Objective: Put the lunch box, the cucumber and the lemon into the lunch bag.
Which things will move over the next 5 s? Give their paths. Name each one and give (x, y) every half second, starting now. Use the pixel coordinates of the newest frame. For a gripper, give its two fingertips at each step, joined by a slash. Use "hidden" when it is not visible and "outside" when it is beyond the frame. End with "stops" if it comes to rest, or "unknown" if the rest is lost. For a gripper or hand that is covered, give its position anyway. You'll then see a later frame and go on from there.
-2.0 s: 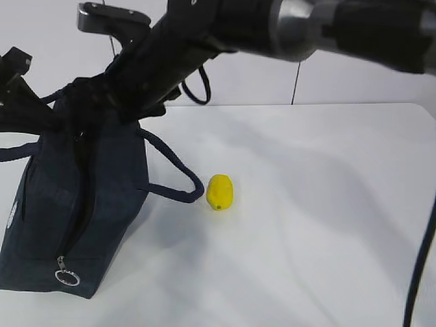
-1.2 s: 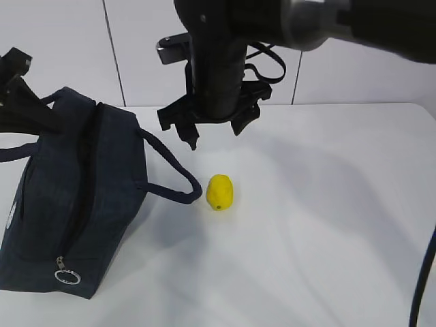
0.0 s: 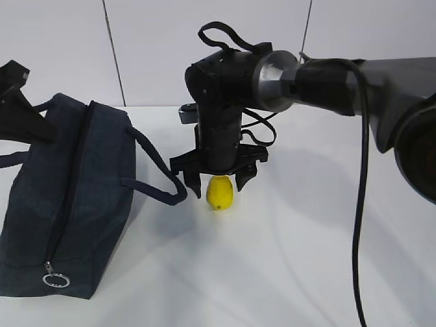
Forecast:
yellow lemon: (219, 192) (220, 192) (226, 194) (203, 138) (103, 113) (92, 135) (90, 150) (94, 169) hidden hidden hidden
robot's left gripper: (54, 139)/(54, 139) (54, 139)/(54, 139) (54, 139)/(54, 139) (54, 139)/(54, 139) (54, 139)/(54, 139) (55, 138)/(55, 138) (61, 132)/(61, 132) (61, 132)/(61, 132) (60, 134)/(60, 134) stops
robot's right gripper: (205, 190)/(239, 185) (210, 190)/(238, 186) (217, 192)/(238, 189) (197, 138)/(220, 137) (99, 103)/(125, 111) (70, 110)/(97, 118) (82, 141)/(107, 146) (76, 154)/(113, 155) (102, 123)/(141, 118) (122, 109)/(161, 103) (129, 133)/(168, 130)

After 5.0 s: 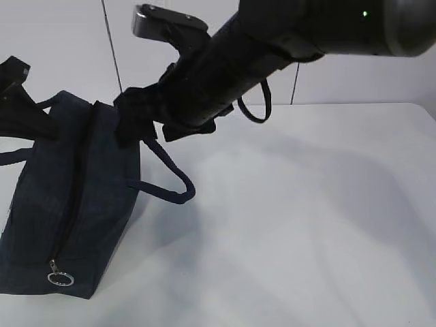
navy blue lunch bag: (72, 197) (72, 197) (72, 197) (72, 197) (72, 197) (84, 192) (114, 181) (144, 170) (171, 164) (196, 166) (213, 173)
robot's left gripper: (58, 135)/(58, 135) (58, 135)/(58, 135) (58, 135)/(58, 135) (58, 135)/(58, 135) (58, 135)/(58, 135) (58, 135)/(58, 135) (65, 124)/(65, 124) (108, 123)/(108, 123) (149, 110)/(149, 110) (186, 119)/(187, 119) (189, 132)/(189, 132)
robot's right gripper: (129, 133)/(168, 130) (144, 127)/(173, 138) (150, 143)/(169, 159) (132, 140)/(151, 156) (119, 152)/(138, 166) (127, 160)/(130, 162) (136, 156)/(136, 156) (169, 138)/(169, 138) (224, 138)/(224, 138) (242, 133)/(243, 133) (243, 134)/(243, 134)

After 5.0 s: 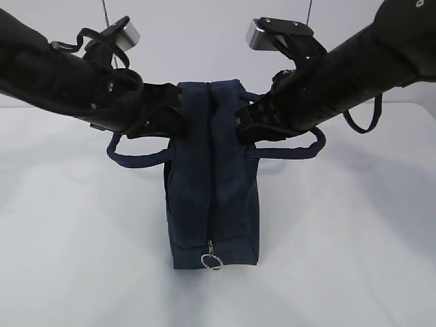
robot's left gripper: (189, 132)/(189, 132) (184, 124)/(184, 124) (180, 124)/(187, 123) (174, 97)/(194, 93) (166, 105)/(187, 106) (179, 153)/(202, 156) (173, 173)/(195, 174) (182, 187)/(192, 187) (187, 187)/(187, 187) stops
robot's right gripper: (243, 134)/(243, 134) (243, 125)/(245, 125) (234, 127)/(249, 124) (233, 128)/(249, 125) (230, 120)/(245, 117) (229, 123)/(244, 119) (228, 126)/(244, 123) (228, 130)/(243, 126) (237, 134)/(252, 127) (270, 154)/(286, 146) (255, 242)/(263, 220)

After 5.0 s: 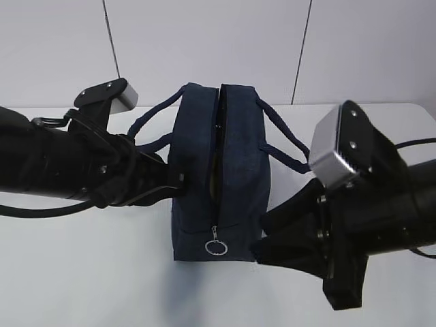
robot's left gripper: (186, 186)/(187, 186) (187, 187)/(187, 187) (187, 187)/(188, 187) (189, 189)/(190, 189) (191, 191)/(192, 191) (192, 192)/(192, 192) stops
robot's right gripper: (255, 242)/(263, 220) (235, 293)/(239, 270) (234, 265)/(238, 244) (228, 266)/(232, 245) (221, 268)/(225, 248) (217, 262)/(221, 242) (212, 263)/(216, 243) (206, 259)/(210, 240) (203, 257)/(207, 239) (201, 259)/(205, 241) (197, 257)/(200, 242)

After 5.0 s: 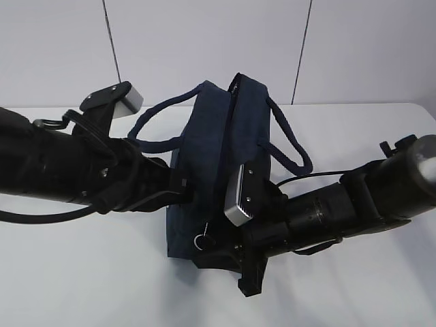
navy blue lunch bag: (220, 168) (220, 168) (221, 168) (221, 168) (221, 168) (220, 168) (218, 169) (217, 170) (216, 171) (216, 174) (214, 175)
robot's right gripper: (197, 257)/(200, 242) (196, 254)/(198, 244) (195, 253)/(198, 244) (195, 251)/(198, 243) (196, 246)/(196, 246) (199, 247)/(199, 247) (211, 264)/(211, 264) (229, 261)/(229, 261) (236, 243)/(236, 243) (243, 234)/(243, 234) (235, 223)/(235, 223)

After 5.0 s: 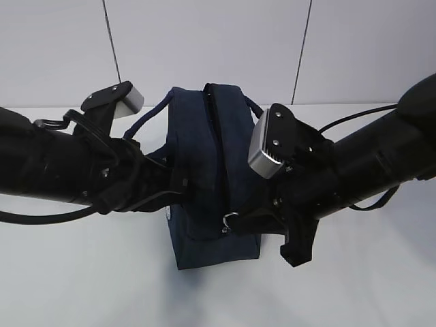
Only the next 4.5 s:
robot's right gripper: (237, 225)/(237, 225) (224, 207)/(224, 207) (216, 183)/(216, 183) (212, 144)/(212, 144) (208, 115)/(208, 115) (199, 93)/(199, 93) (221, 84)/(221, 84) (215, 73)/(215, 73) (209, 73)/(209, 73) (216, 75)/(216, 75)

